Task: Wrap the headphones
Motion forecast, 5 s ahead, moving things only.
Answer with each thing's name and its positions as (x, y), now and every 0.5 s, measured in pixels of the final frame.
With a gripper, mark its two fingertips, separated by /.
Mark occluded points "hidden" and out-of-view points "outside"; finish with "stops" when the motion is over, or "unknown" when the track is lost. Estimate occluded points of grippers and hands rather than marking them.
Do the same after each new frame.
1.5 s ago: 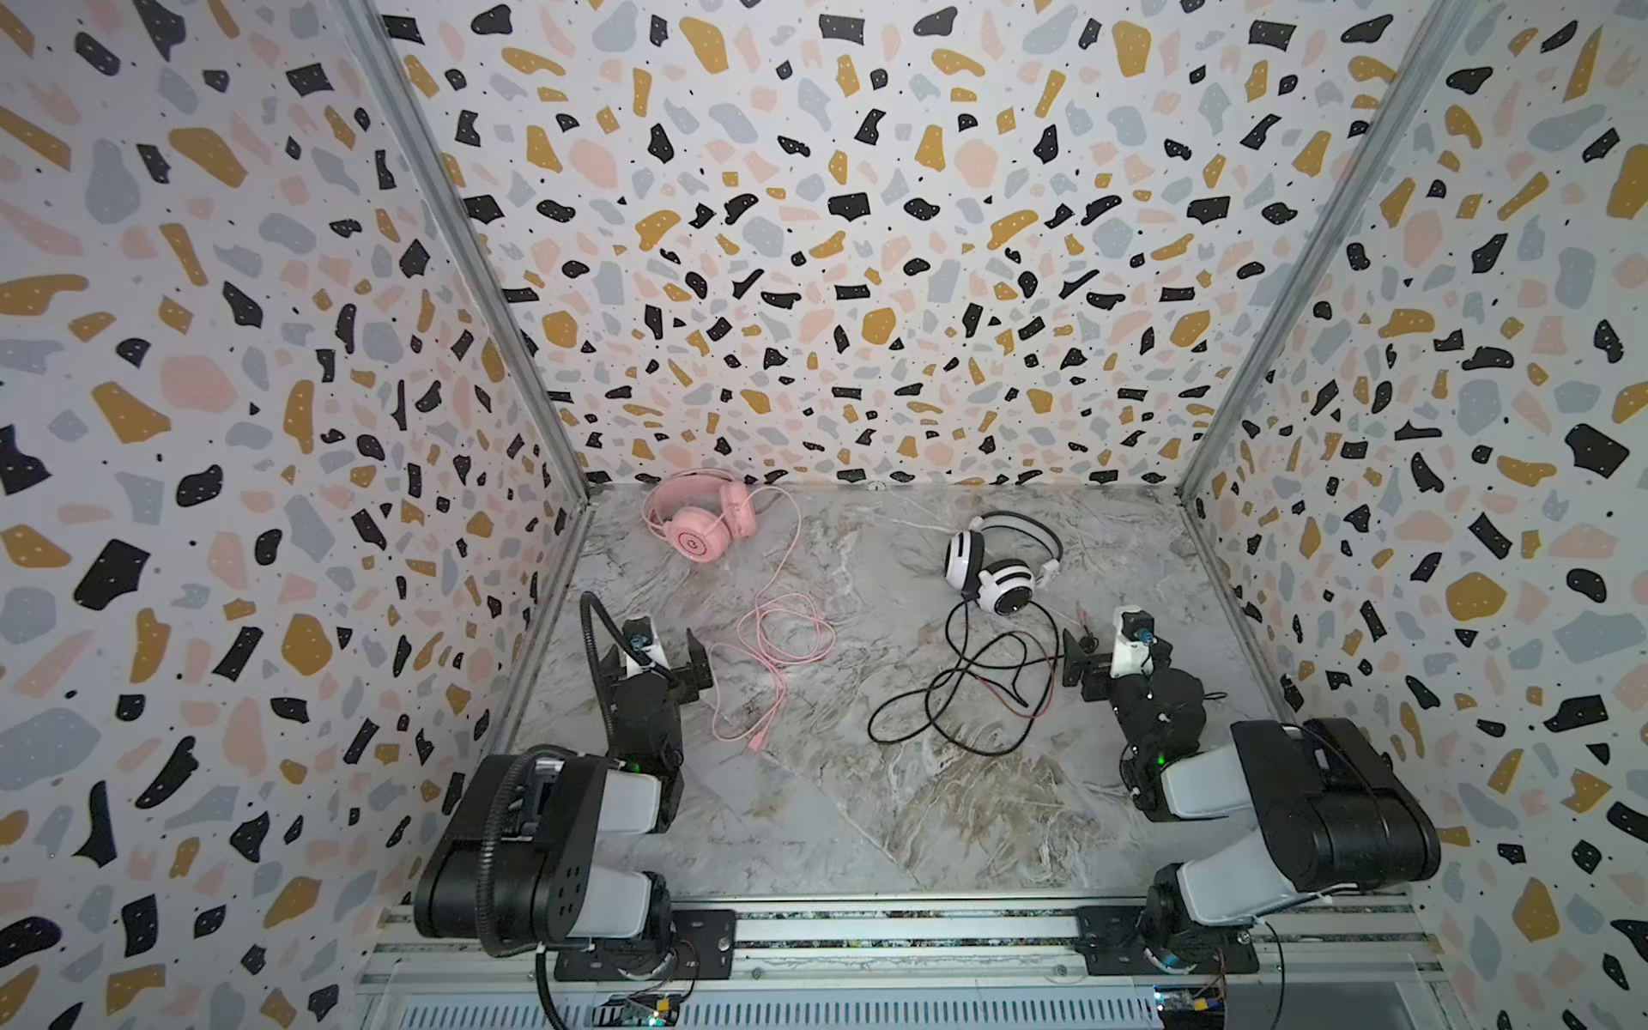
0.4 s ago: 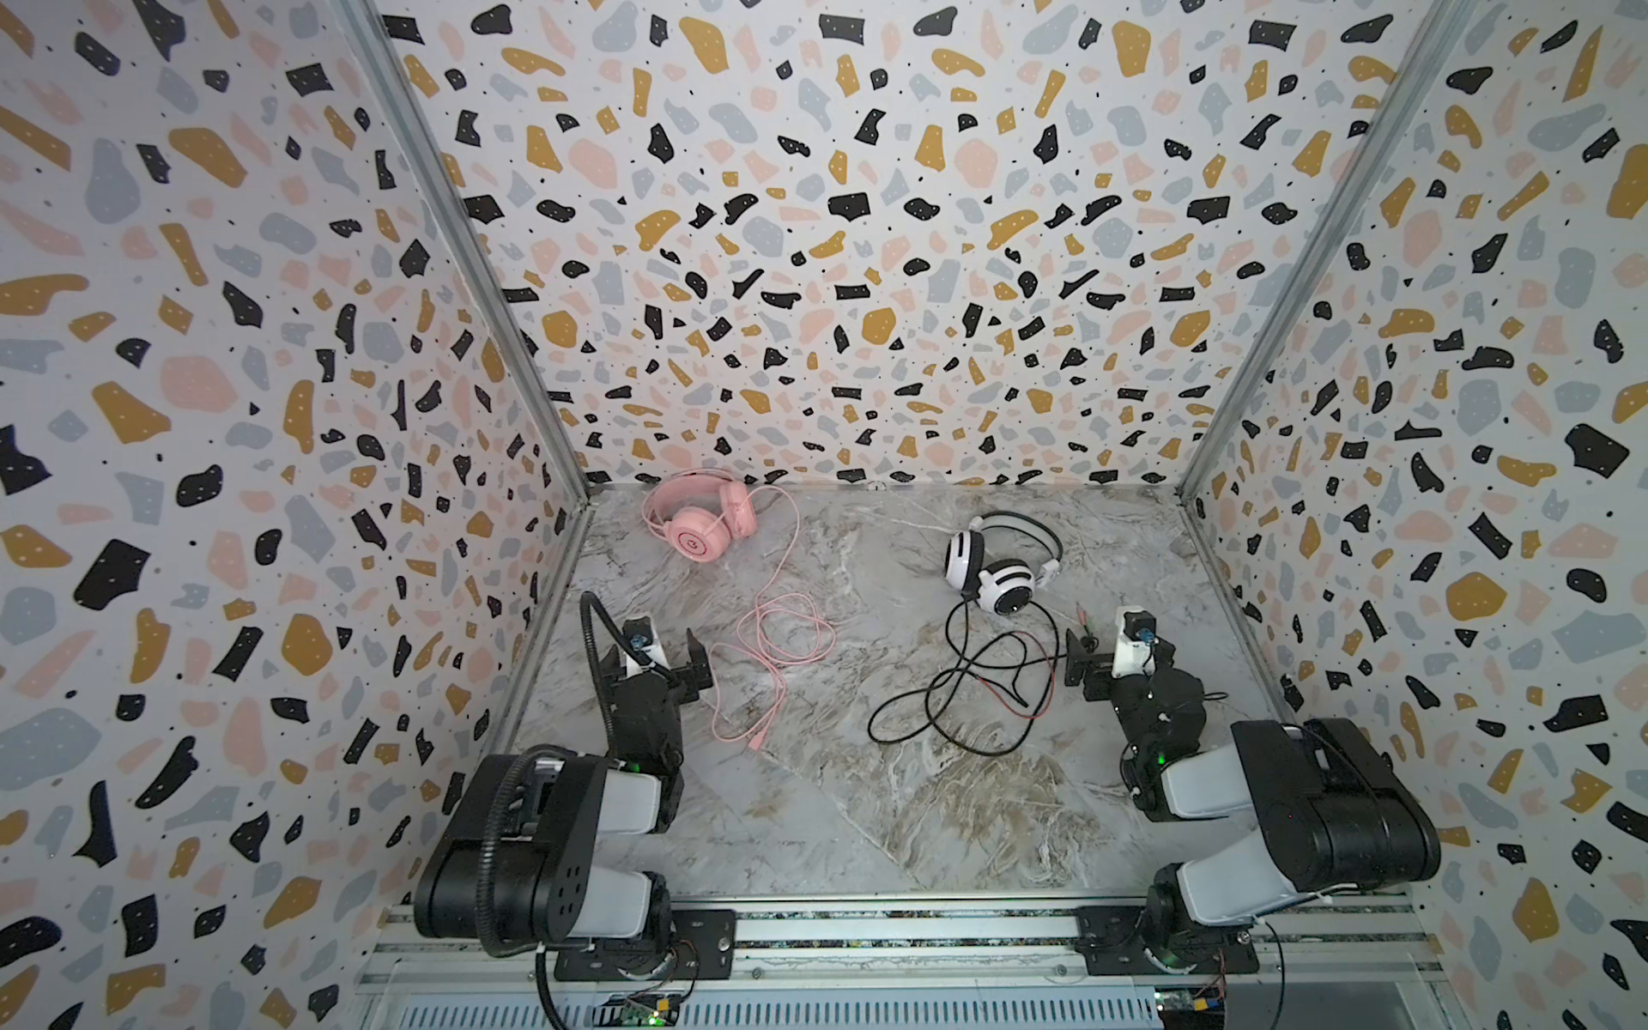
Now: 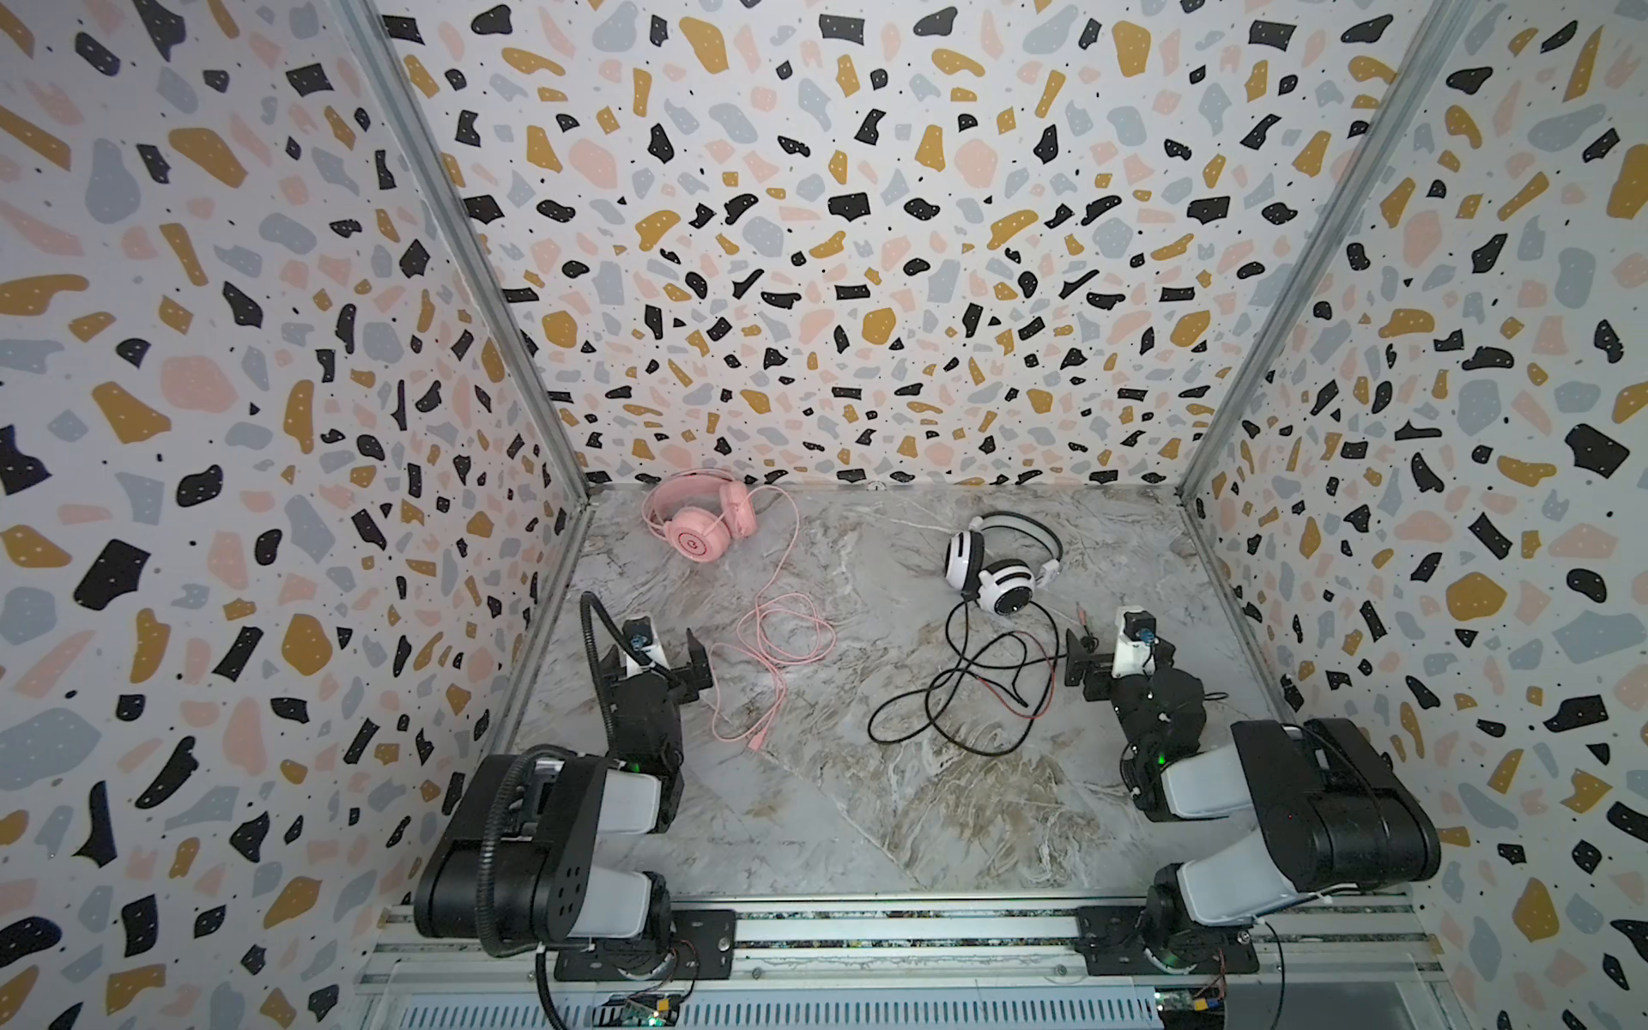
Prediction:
pink headphones with cable: (698, 518) (698, 518) (698, 518) (698, 518) (698, 518) (704, 523) (715, 532) (726, 541) (739, 562) stops
robot's left gripper: (619, 648)/(688, 635) (612, 632)/(681, 616) (586, 600)/(654, 565) (640, 592)/(703, 567) (613, 551)/(667, 515) (648, 539)/(686, 502) (669, 537)/(700, 505) (677, 541)/(689, 529) (679, 592)/(695, 575) (654, 534)/(688, 509) (696, 574)/(738, 563)
robot's right gripper: (1070, 630)/(1132, 624) (1072, 629)/(1134, 623) (1079, 587)/(1135, 591) (1004, 624)/(1049, 626) (968, 658)/(1017, 649) (962, 661)/(1011, 651) (940, 663)/(990, 650) stops

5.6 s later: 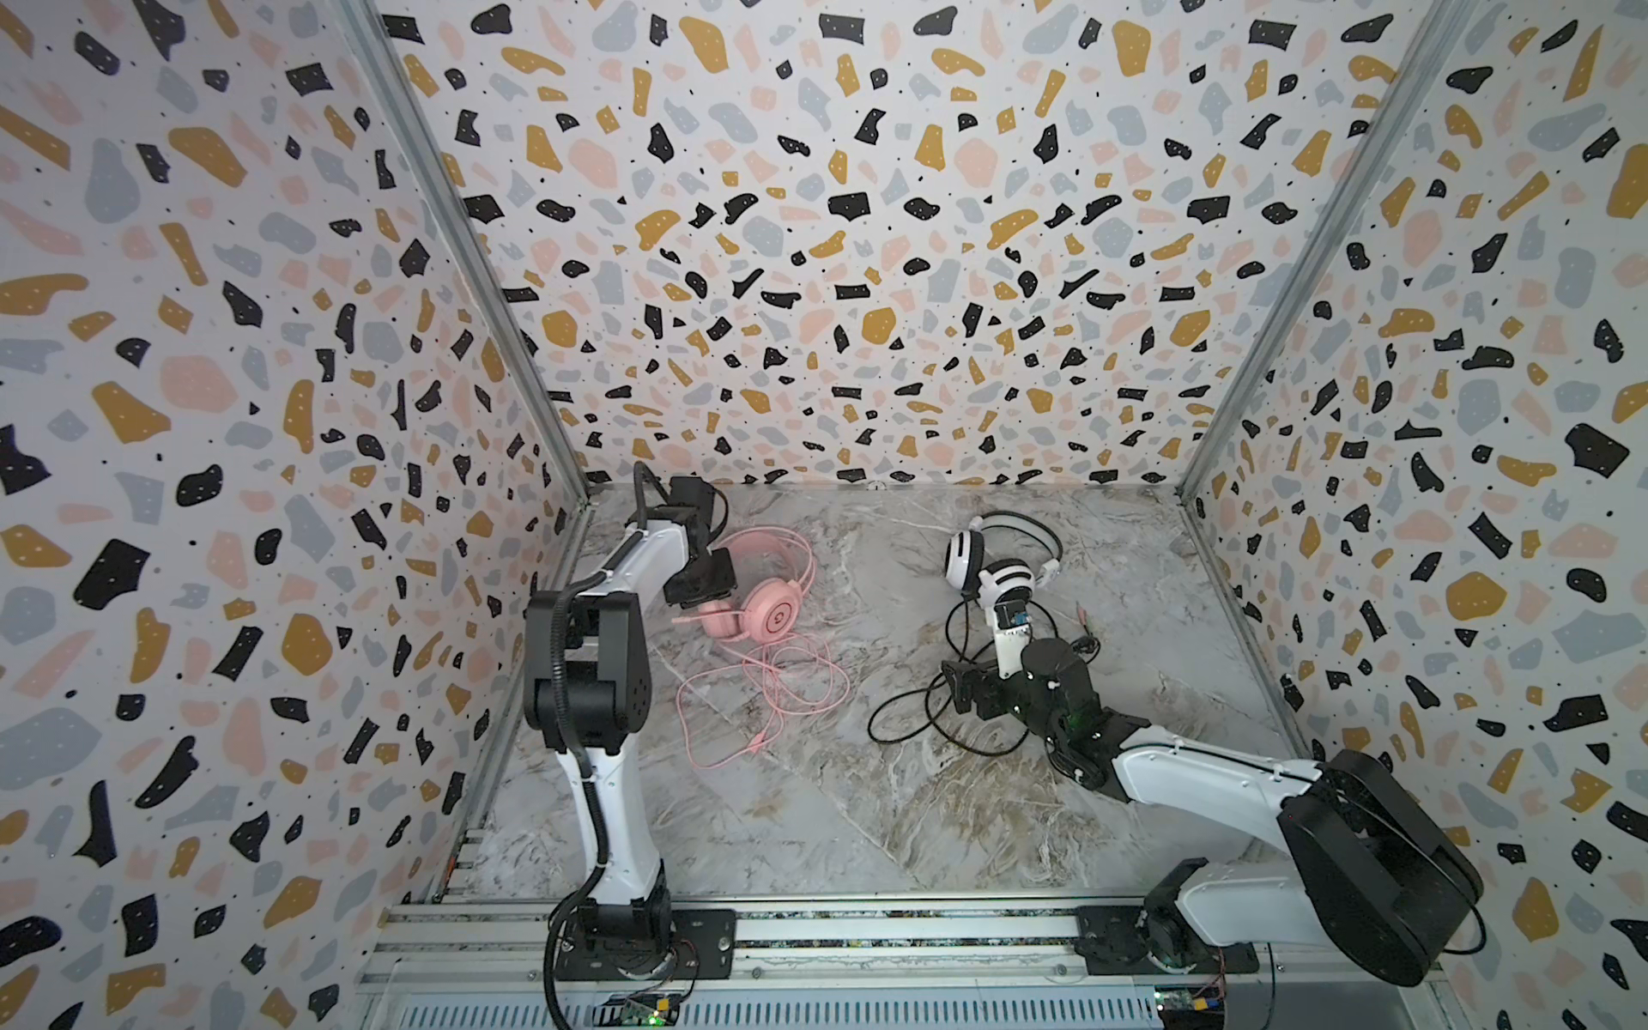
pink headphones with cable: (752, 590) (736, 585) (708, 592) (719, 574) (734, 570) (751, 576) (789, 603) (832, 636) (837, 645) (834, 660) (829, 663)
robot's left gripper: (703, 599)/(722, 595) (687, 611)/(705, 602) (669, 638)/(684, 625) (678, 617)/(693, 604) (698, 621)/(715, 610) (705, 622)/(723, 611) (699, 610)/(760, 581) (740, 560)/(812, 572) (753, 601)/(819, 624) (752, 614)/(806, 632) (753, 616)/(803, 633)
robot's right gripper: (943, 661)/(994, 647) (934, 664)/(983, 649) (817, 607)/(856, 593) (755, 623)/(804, 613) (745, 608)/(801, 606) (778, 611)/(804, 611) (839, 615)/(859, 614) (875, 625)/(896, 619) (883, 632)/(904, 623) (867, 648)/(886, 637) (861, 651)/(880, 639)

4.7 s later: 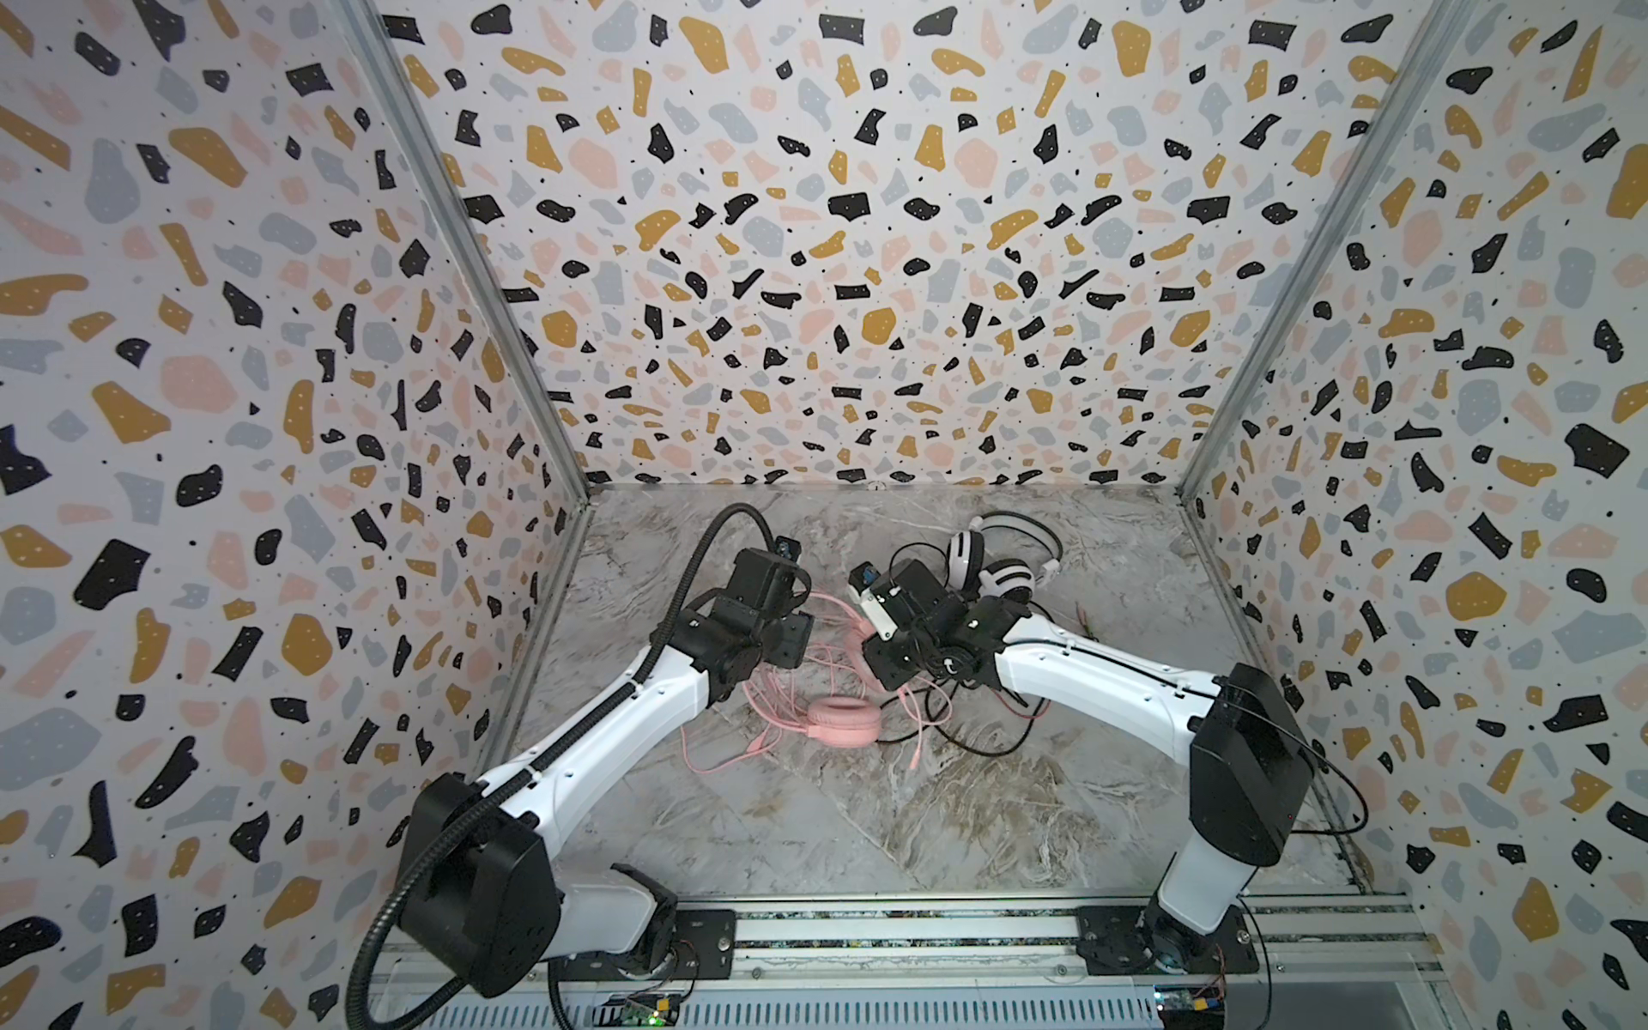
pink headphones with cable: (827, 669) (831, 658) (833, 652) (823, 629) (798, 585) (778, 540) (771, 494) (764, 465) (742, 436) (710, 426) (683, 467)
robot's left gripper: (756, 615)/(801, 629) (754, 619)/(798, 634) (763, 624)/(766, 625) (742, 610)/(746, 610) (705, 601)/(709, 600) (686, 547)/(689, 546) (715, 517)/(718, 516) (722, 500)/(723, 498) (720, 483)/(722, 481) (687, 482)/(688, 479) (631, 535)/(633, 531)
robot's right gripper: (862, 654)/(881, 641) (862, 645)/(880, 633) (860, 642)/(884, 627) (910, 616)/(951, 592) (921, 629)/(955, 615) (905, 633)/(937, 620) (851, 643)/(877, 628) (823, 642)/(841, 637) (791, 649)/(802, 645) (823, 661)/(824, 661) (850, 648)/(852, 647)

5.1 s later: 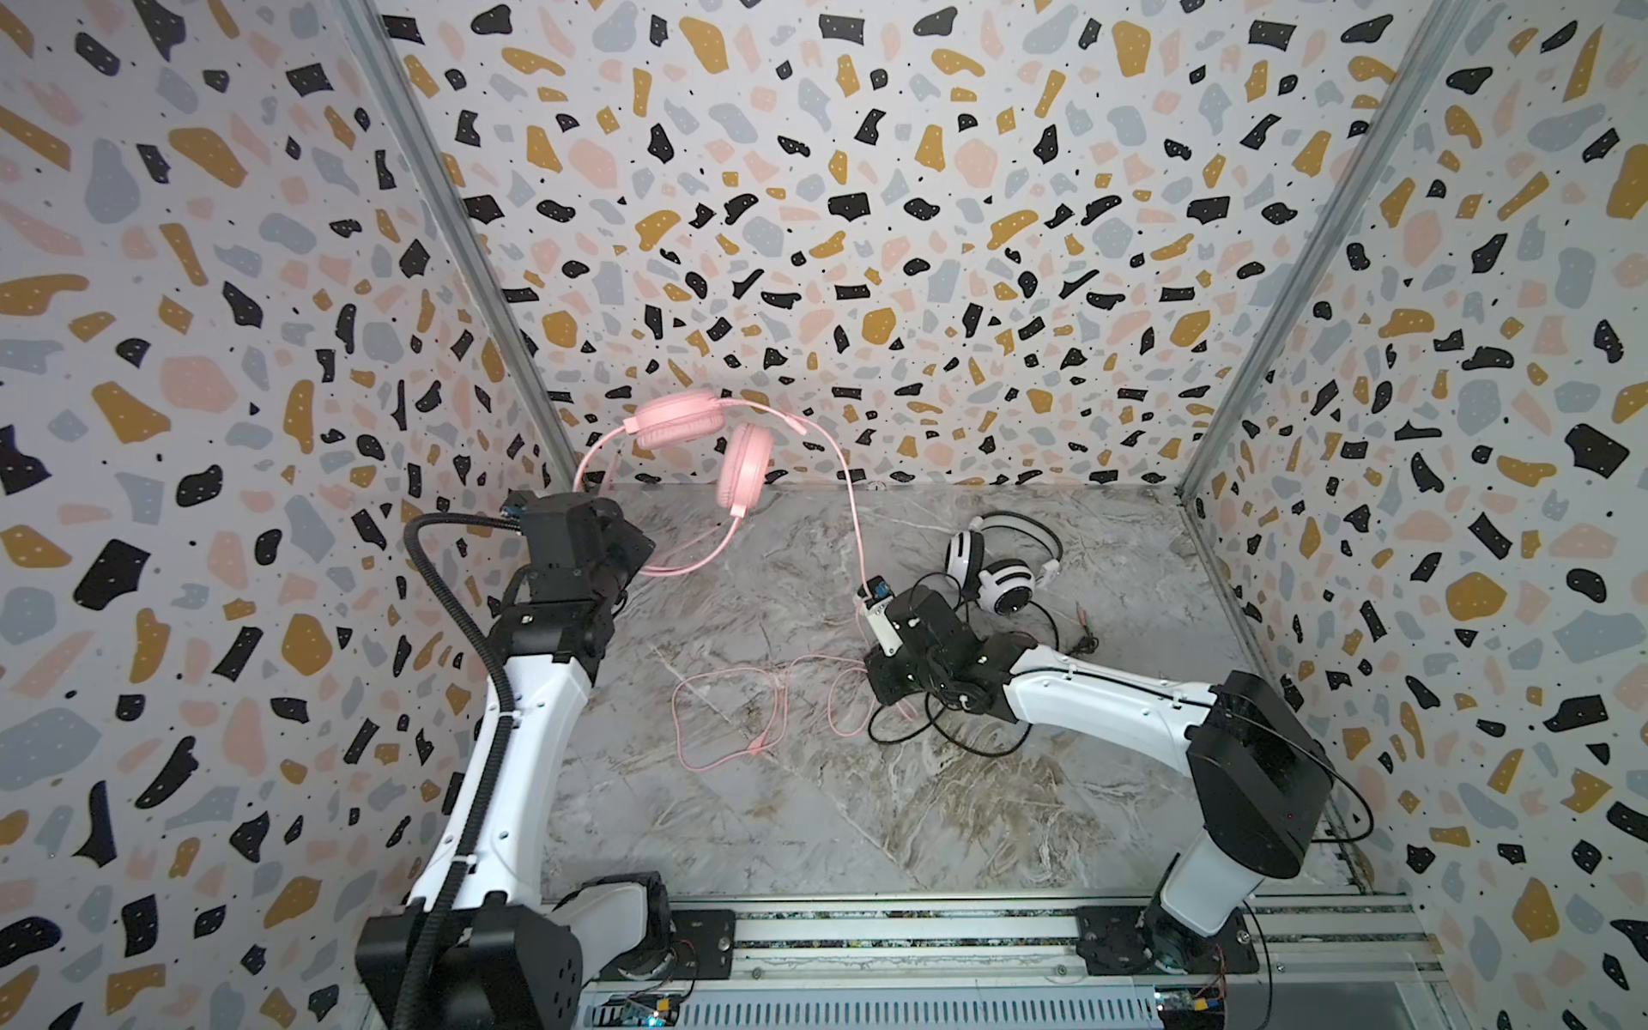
pink headphones with cable: (680, 474) (712, 496) (762, 515) (721, 492) (674, 488) (718, 515) (769, 550) (803, 578) (835, 605) (862, 626) (868, 622)
robot's left gripper: (624, 537)/(627, 534) (635, 547)/(637, 544) (720, 552)/(722, 550) (684, 531)/(685, 528) (617, 533)/(619, 531) (624, 553)/(627, 550) (678, 570)/(682, 569) (725, 579)/(729, 578) (766, 596)/(769, 596) (794, 604)/(798, 604) (805, 599)/(809, 599)
robot's right gripper: (865, 656)/(866, 655) (972, 689)/(974, 689) (980, 675)/(982, 674) (1021, 662)/(1023, 662) (896, 656)/(897, 655) (868, 690)/(869, 689) (921, 606)/(923, 605) (936, 590)/(938, 588) (925, 570)/(927, 569) (941, 546)/(942, 544) (950, 573)/(952, 572)

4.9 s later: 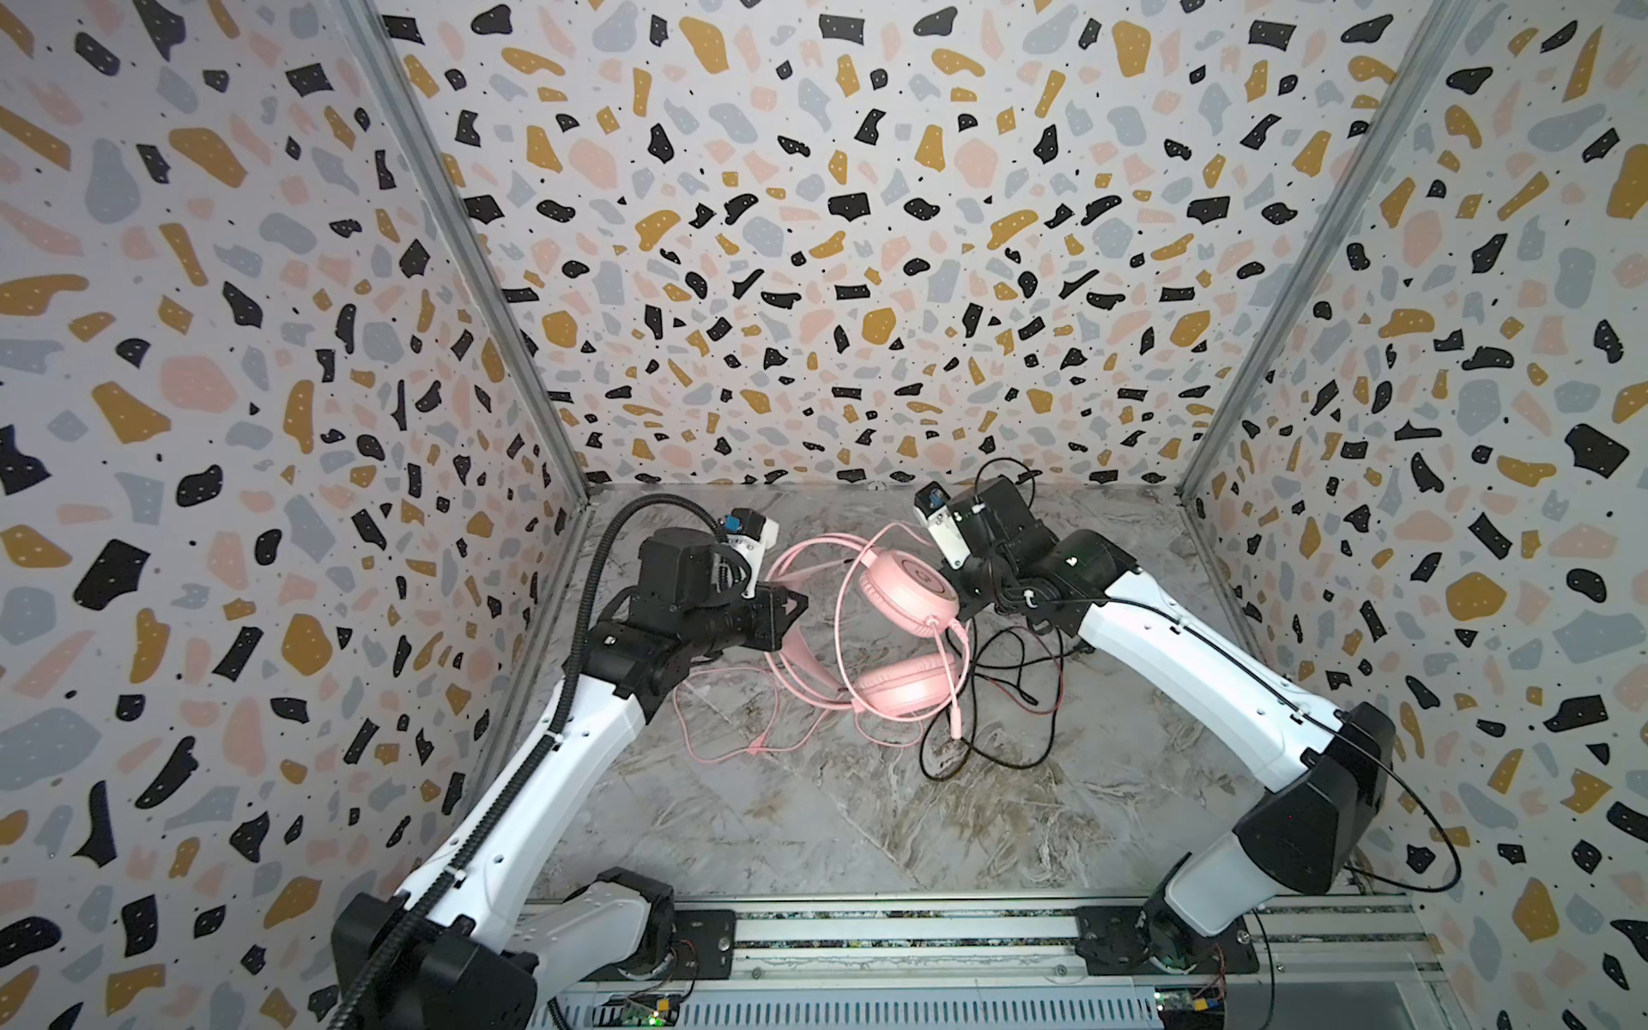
pink headphones with cable: (868, 626) (870, 597) (875, 587) (873, 569) (870, 535) (832, 479) (791, 461) (754, 459) (738, 468) (745, 512) (794, 574)
robot's left gripper: (805, 602)/(808, 603) (815, 578)/(818, 578) (817, 569)/(819, 568) (819, 562)/(821, 562) (818, 530)/(821, 529) (792, 486)/(795, 485) (746, 490)/(748, 487) (691, 501)/(694, 499) (664, 500)/(667, 498) (655, 536)/(659, 534) (700, 568)/(704, 568)
robot's right gripper: (947, 569)/(948, 568) (956, 581)/(957, 580) (985, 587)/(987, 586) (944, 612)/(956, 607) (871, 663)/(885, 655) (856, 698)/(866, 691) (878, 722)/(879, 721) (917, 729)/(917, 728) (930, 737)/(930, 737) (915, 689)/(915, 688) (931, 617)/(932, 616)

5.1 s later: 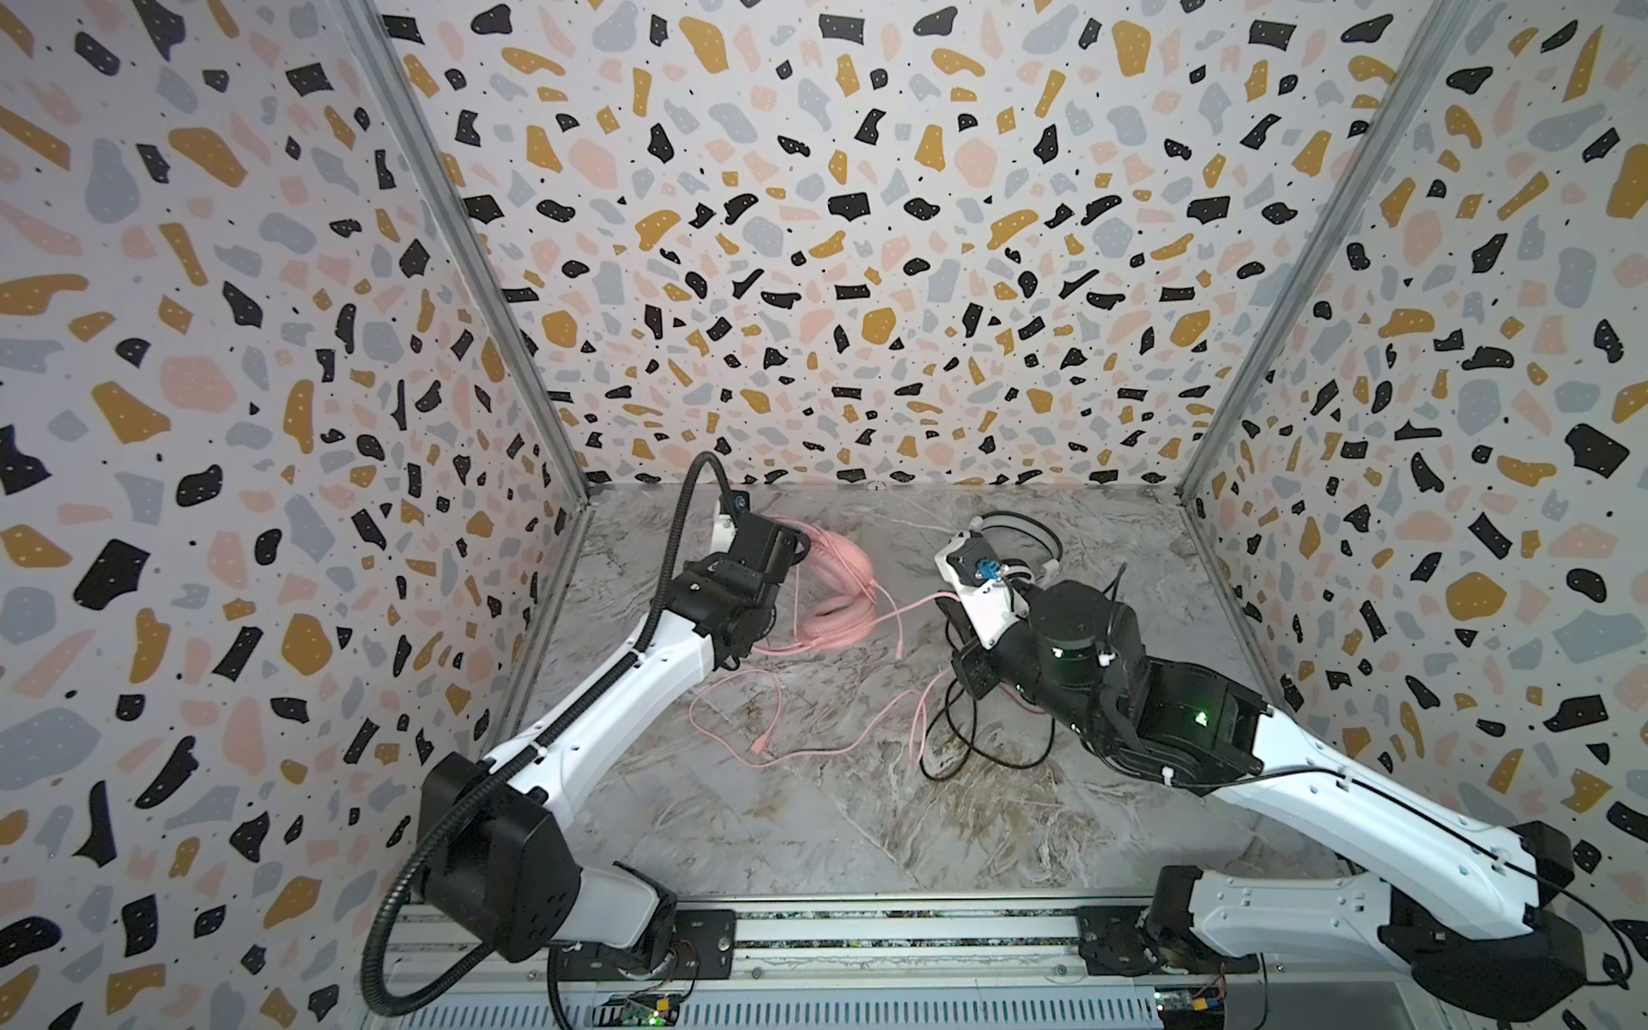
pink headphones with cable: (806, 587) (839, 624) (865, 651) (885, 645) (902, 624) (899, 586) (823, 537) (777, 561) (767, 590) (794, 592) (837, 587)
robot's left gripper: (711, 572)/(715, 572) (754, 588)/(758, 589) (794, 613)/(798, 615) (813, 615)/(817, 617) (840, 587)/(843, 588) (827, 556)/(830, 556) (751, 546)/(754, 545) (689, 582)/(693, 580) (667, 607)/(671, 605) (686, 582)/(690, 582) (748, 568)/(752, 569)
robot's right gripper: (938, 599)/(939, 598) (963, 516)/(963, 516) (938, 507)/(939, 507) (921, 578)/(924, 577) (887, 621)/(890, 618) (870, 659)/(871, 659) (856, 723)/(857, 722) (842, 747)/(843, 746) (852, 729)/(853, 728) (877, 660)/(878, 659) (934, 596)/(936, 595)

